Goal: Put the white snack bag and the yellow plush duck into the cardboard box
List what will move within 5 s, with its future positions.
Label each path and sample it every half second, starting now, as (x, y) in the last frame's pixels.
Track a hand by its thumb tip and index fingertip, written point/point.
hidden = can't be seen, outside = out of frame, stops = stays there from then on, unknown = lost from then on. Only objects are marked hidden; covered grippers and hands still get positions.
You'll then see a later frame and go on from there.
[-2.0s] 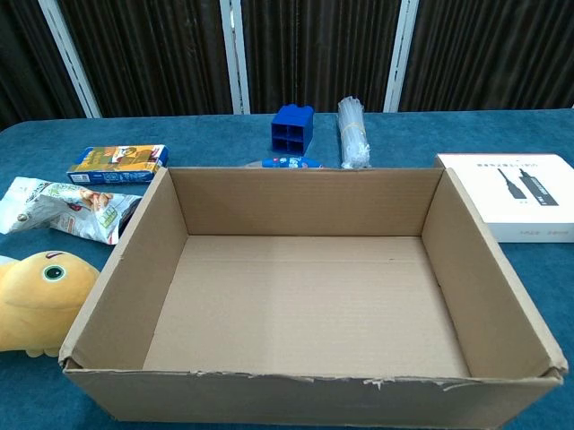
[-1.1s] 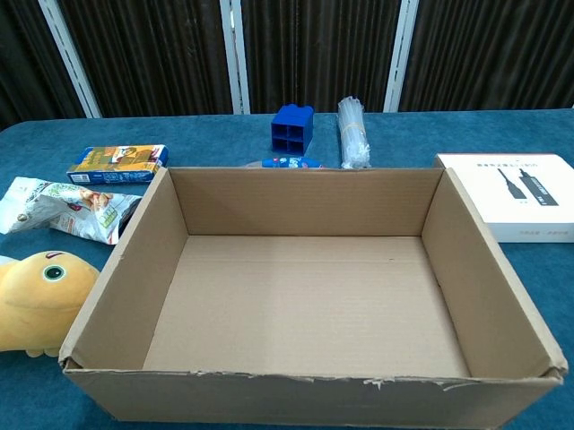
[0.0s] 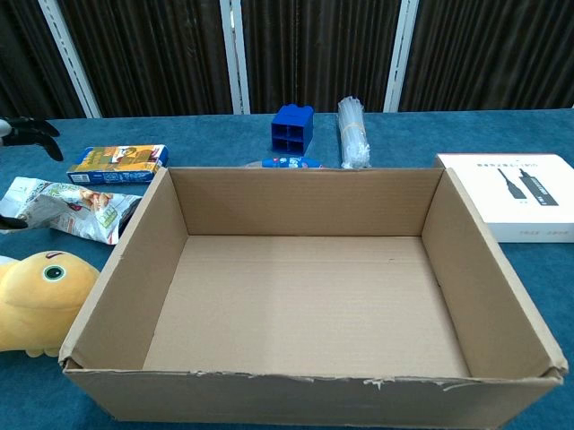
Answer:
white snack bag: (70, 210) (70, 210) (79, 205) (109, 209) (84, 198) (65, 157) (75, 102) (150, 127) (206, 183) (230, 239) (230, 268)
five-fingered robot hand: (27, 225)/(62, 159) (36, 230)/(65, 173) (77, 238)/(103, 183) (117, 242)/(138, 190) (97, 222)/(113, 177) (77, 184)/(85, 134) (92, 139)/(91, 76) (174, 164)/(176, 93) (211, 213)/(233, 149) (229, 238)/(268, 139) (223, 180)/(262, 52)

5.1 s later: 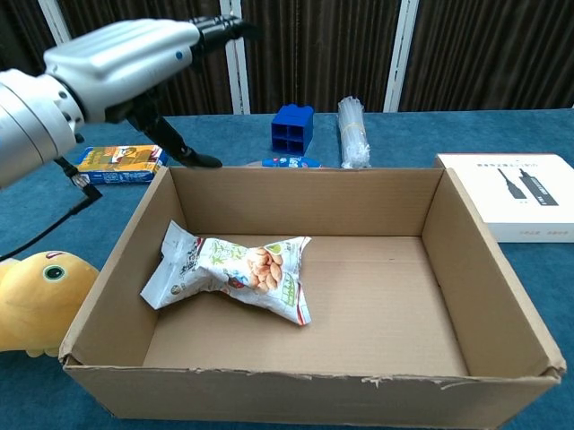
yellow plush duck: (39, 304) (39, 304) (39, 304) (39, 304) (38, 306) (34, 310) (35, 309) (34, 290) (32, 207) (67, 130) (143, 108)
five-fingered robot hand: (221, 164)/(259, 32) (143, 131)/(197, 3) (13, 187)/(83, 58) (27, 148)/(11, 92) (0, 276)/(22, 202) (0, 313)/(22, 237) (0, 327)/(15, 265) (0, 327)/(4, 267) outside (50, 129)/(68, 43) (117, 133)/(138, 41)

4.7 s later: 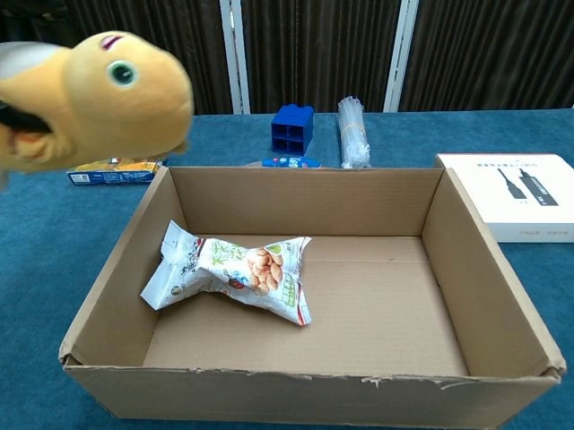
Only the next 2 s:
yellow plush duck: (90, 106) (179, 109) (235, 52) (410, 309) (423, 309)
five-fingered robot hand: (50, 129)/(68, 43) (162, 136)/(184, 40) (183, 78)/(220, 0) (167, 94)/(211, 0) outside

